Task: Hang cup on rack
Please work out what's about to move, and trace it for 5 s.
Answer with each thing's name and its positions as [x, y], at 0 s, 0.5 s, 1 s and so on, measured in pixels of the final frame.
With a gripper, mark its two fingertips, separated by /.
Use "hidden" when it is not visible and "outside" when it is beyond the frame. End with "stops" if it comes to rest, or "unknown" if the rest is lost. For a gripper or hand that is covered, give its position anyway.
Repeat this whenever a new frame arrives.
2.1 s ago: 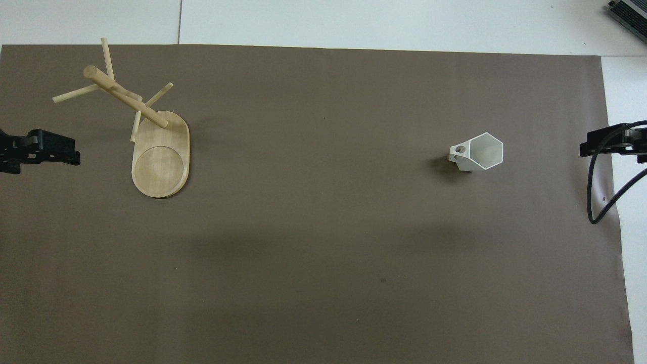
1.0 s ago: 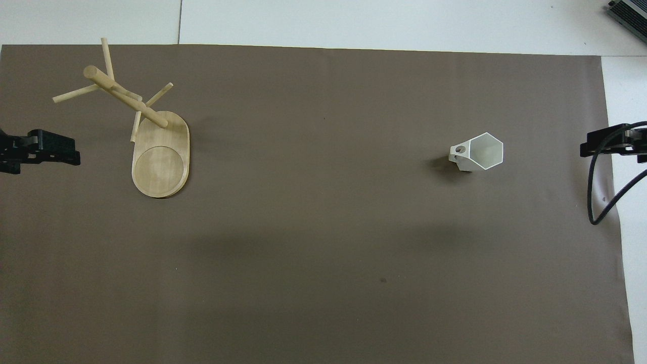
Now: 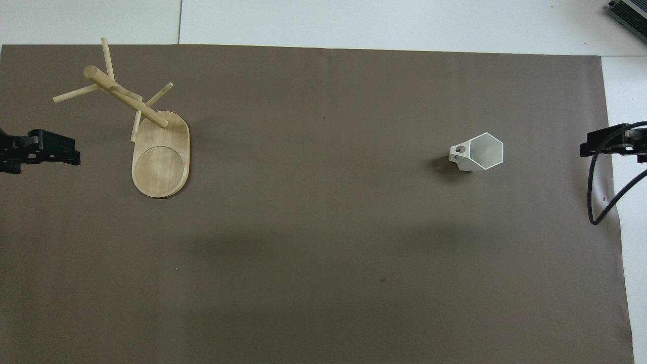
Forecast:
robot's right gripper: [638, 157]/[585, 151] [638, 157]/[585, 151] [638, 157]/[585, 151] [638, 157]/[585, 151] [637, 157]/[584, 151] [636, 156]/[583, 151] [622, 148]/[572, 143] [577, 140]/[534, 136] [549, 132]/[508, 129] [531, 148]/[494, 144] [527, 156]/[490, 151]

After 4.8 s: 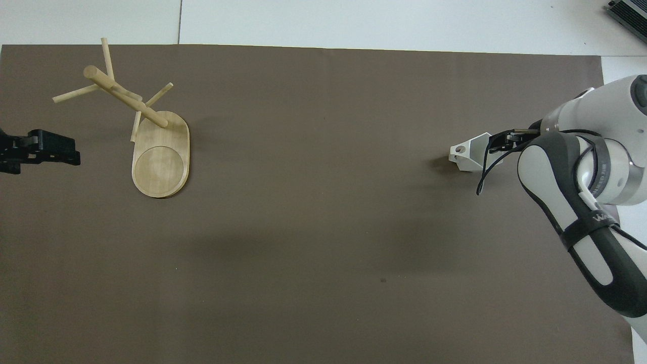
white faceted cup: [477, 153] [477, 153] [477, 153] [477, 153] [477, 153] [477, 153] [478, 151] [480, 149] [480, 146] [443, 131] [381, 125]
robot's left gripper: [72, 157]/[14, 165] [72, 157]/[14, 165] [72, 157]/[14, 165] [73, 157]/[14, 165] [77, 158]/[19, 165] [74, 160]/[15, 162] [74, 165]/[16, 167] [73, 167]/[15, 170] [82, 181]/[26, 193] [107, 183]/[62, 218] [129, 186]/[97, 233]
robot's right gripper: [528, 153]/[491, 149] [527, 155]/[490, 147] [525, 157]/[489, 148] [524, 159]/[488, 150] [513, 158]/[488, 151] [506, 157]/[492, 153] [503, 156]/[494, 153] [500, 154]/[498, 154] [501, 150]/[500, 150] [466, 137]/[464, 136] [404, 127]/[403, 126]

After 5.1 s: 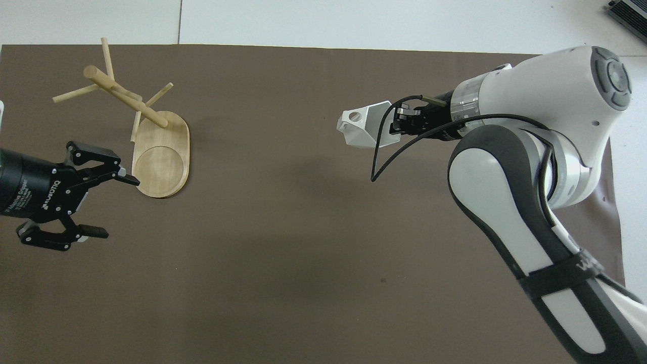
white faceted cup: [369, 125] [309, 134] [265, 140] [238, 153] [235, 156] [232, 158] [230, 160] stops
robot's left gripper: [133, 182]/[102, 231] [154, 158]/[142, 213] [167, 118]/[169, 173] [201, 116]/[202, 168] [210, 123]/[210, 174] [212, 133]/[211, 184] [214, 141]/[210, 192] [214, 142]/[210, 193] [219, 144]/[214, 194] [221, 151]/[218, 187] [220, 153]/[217, 189]
robot's right gripper: [393, 130]/[391, 129] [337, 140]/[335, 140] [295, 144]/[294, 143] [269, 163]/[267, 162] [266, 163]/[265, 162] [264, 165]/[262, 165] [262, 167]/[260, 166] stops

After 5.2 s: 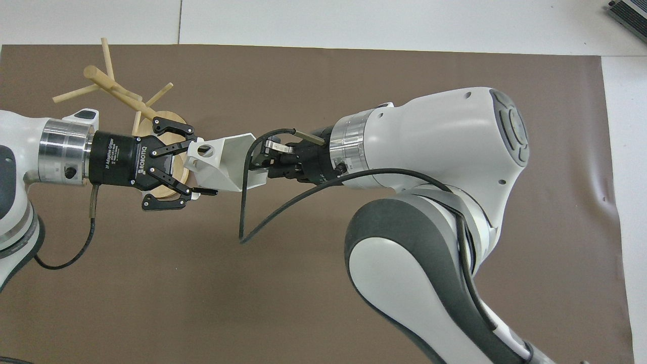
white faceted cup: [226, 163] [223, 163] [219, 162] [204, 149] [189, 128] [178, 118] [171, 114] [166, 110] [162, 106] [158, 105] [153, 105]
robot's left gripper: [218, 153]/[215, 189] [214, 155]/[211, 191] [206, 154]/[204, 188] [183, 151]/[187, 181] [167, 134]/[179, 159] [156, 127]/[173, 148] [153, 127]/[171, 146] [146, 123]/[167, 140] [144, 122]/[165, 138] [141, 122]/[162, 137] [136, 122]/[158, 135]
robot's right gripper: [268, 170]/[252, 164] [287, 174]/[243, 156] [293, 168]/[250, 149] [341, 136]/[301, 119] [429, 118]/[392, 114] [504, 109]/[465, 114] [567, 114]/[518, 124] [600, 127]/[548, 134] [609, 138]/[555, 141] [610, 147]/[556, 149] [616, 155]/[561, 157]

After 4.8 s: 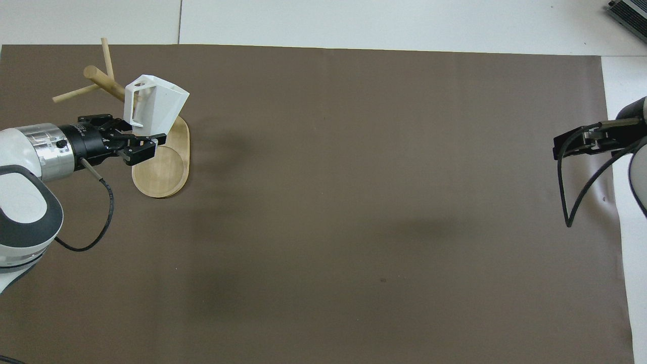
white faceted cup: [156, 105] [150, 104] [146, 103] stops
robot's left gripper: [139, 122]/[161, 136] [134, 122]/[157, 134] [130, 121]/[153, 133] [126, 121]/[150, 132] [120, 120]/[149, 133] [98, 120]/[133, 137] [90, 125]/[123, 154] [77, 132]/[100, 174] [74, 129]/[68, 180] [75, 145]/[34, 179] [61, 172]/[3, 178]
robot's right gripper: [612, 152]/[558, 154] [618, 155]/[562, 157] [617, 154]/[562, 156] [618, 156]/[563, 154] [623, 157]/[568, 154] stops

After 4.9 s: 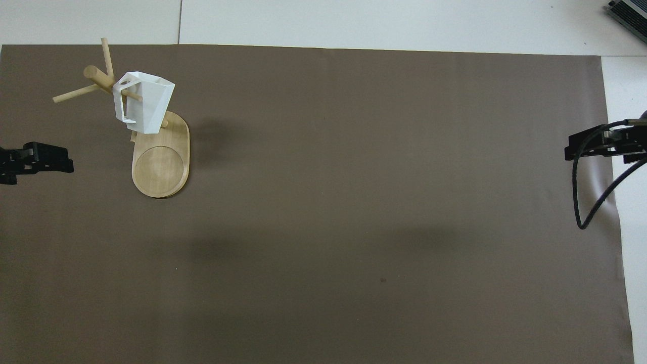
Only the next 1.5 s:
robot's left gripper: [65, 165]/[10, 176] [53, 173]/outside [59, 164]/outside [58, 164]/outside

